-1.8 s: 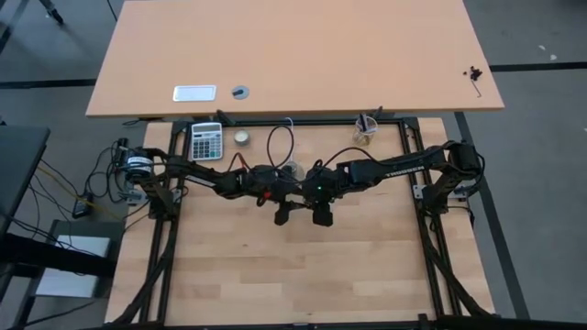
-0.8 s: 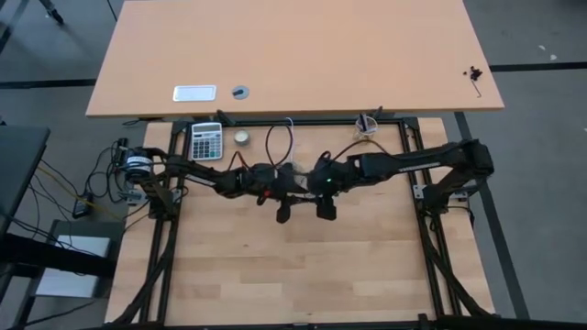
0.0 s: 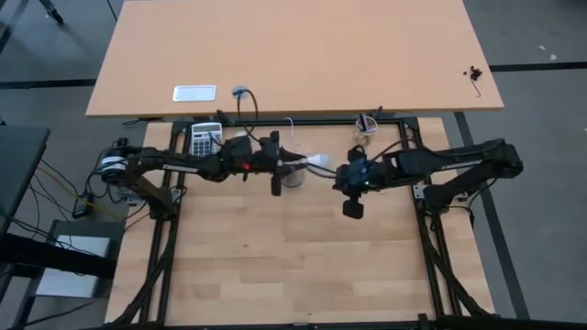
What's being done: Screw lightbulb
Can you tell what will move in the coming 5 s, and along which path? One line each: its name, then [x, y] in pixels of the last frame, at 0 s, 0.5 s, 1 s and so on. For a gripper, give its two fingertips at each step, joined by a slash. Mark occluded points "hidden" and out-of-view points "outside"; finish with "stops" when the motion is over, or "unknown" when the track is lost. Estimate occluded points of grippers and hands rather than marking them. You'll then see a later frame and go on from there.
white lightbulb: [316, 162] [313, 164] [309, 166] [306, 167] [302, 165] [299, 164] [300, 165] [304, 169] [305, 172] stops
robot's left gripper: [306, 159]/[306, 165] [304, 166]/[304, 171] [303, 175]/[302, 180] [304, 173]/[304, 179] [303, 170]/[302, 176] [297, 169]/[296, 175] [298, 172]/[297, 178] [302, 173]/[301, 179] [304, 178]/[303, 183] [304, 176]/[303, 188] [308, 178]/[304, 192]
robot's right gripper: [333, 188]/[334, 187] [327, 173]/[327, 172] [315, 172]/[315, 171] [315, 177]/[315, 175] [309, 176]/[309, 176] [306, 180]/[309, 171] [305, 176]/[312, 156] [296, 179]/[302, 157] [294, 177]/[299, 158] [294, 178]/[298, 161] [293, 184]/[296, 168]

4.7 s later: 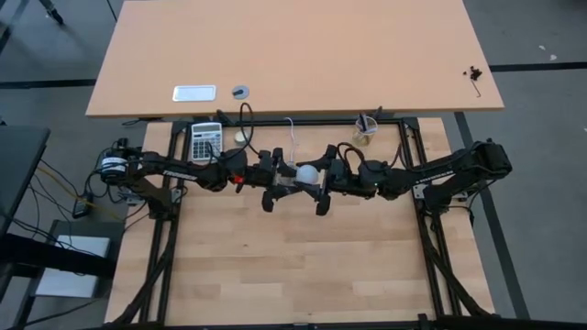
white lightbulb: [305, 175] [304, 175] [304, 174] [301, 170] [291, 162] stops
robot's left gripper: [305, 175]/[302, 189] [310, 178]/[307, 192] [310, 176]/[308, 187] [309, 171]/[308, 181] [297, 161]/[298, 170] stops
robot's right gripper: [294, 181]/[297, 165] [293, 184]/[295, 168] [293, 182]/[295, 165] [294, 176]/[298, 157] [296, 173]/[300, 155] [296, 169]/[300, 155] [296, 168]/[300, 155] [294, 165]/[297, 156] [287, 153]/[287, 152] stops

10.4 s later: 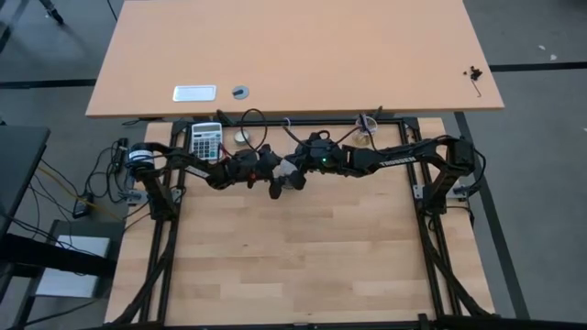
white lightbulb: [288, 168] [290, 167] [291, 167] [318, 172] [344, 178] [362, 183] [360, 186] [337, 184] [334, 190] [329, 194] [325, 198]
robot's left gripper: [293, 163]/[297, 177] [291, 166]/[295, 181] [285, 167]/[289, 182] [286, 170]/[290, 185] [288, 169]/[292, 184] [289, 168]/[292, 184] [289, 165]/[293, 181] [288, 167]/[292, 183] [287, 172]/[290, 187] [288, 175]/[290, 191] [295, 184]/[295, 202]
robot's right gripper: [286, 157]/[286, 156] [286, 155]/[287, 155] [286, 155]/[287, 155] [295, 161]/[295, 159] [340, 184]/[341, 175] [354, 190]/[355, 178] [348, 193]/[349, 186] [330, 193]/[333, 178] [335, 202]/[339, 184] [335, 205]/[338, 191] [329, 209]/[331, 196]

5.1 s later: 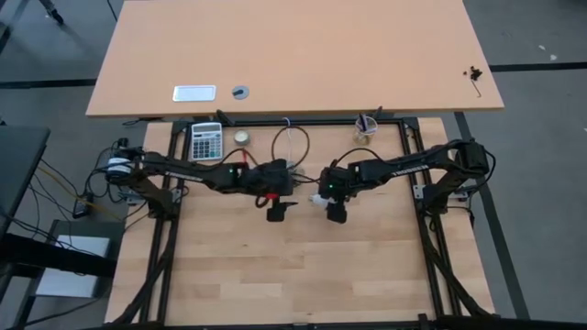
white lightbulb: [322, 199] [307, 204] [307, 204] [309, 200] [315, 190] [314, 182] [305, 177] [302, 173] [299, 170] [298, 166] [296, 164]
robot's left gripper: [298, 184]/[297, 203] [305, 195]/[302, 212] [305, 199]/[303, 210] [309, 195]/[308, 203] [311, 190]/[311, 198] [317, 181]/[315, 189] [307, 177]/[306, 185] [303, 175]/[302, 182] [302, 172]/[301, 180] stops
robot's right gripper: [326, 209]/[328, 196] [312, 213]/[313, 199] [312, 214]/[312, 199] [319, 205]/[320, 188] [330, 195]/[330, 176] [336, 185]/[337, 182] [319, 184]/[319, 183] [306, 182]/[306, 182] [303, 177]/[303, 177] [306, 170]/[306, 170] [302, 167]/[302, 167]

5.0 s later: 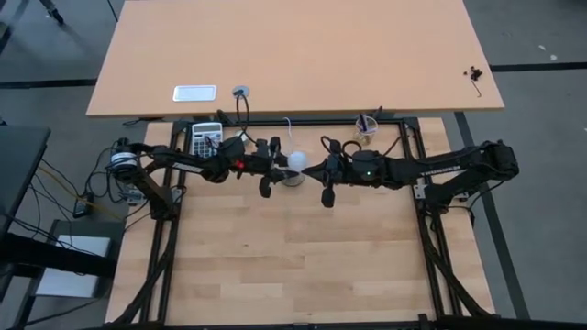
robot's left gripper: [301, 170]/[299, 177] [300, 166]/[299, 173] [292, 157]/[294, 164] [293, 157]/[295, 163] [293, 158]/[295, 164] [296, 159]/[298, 165] [295, 158]/[298, 166] stops
robot's right gripper: [302, 167]/[302, 167] [301, 163]/[301, 162] [302, 164]/[302, 163] [302, 165]/[302, 164] [302, 165]/[302, 164] [302, 165]/[302, 165] [302, 166]/[302, 165] [296, 158]/[296, 158] [292, 149]/[292, 149] stops

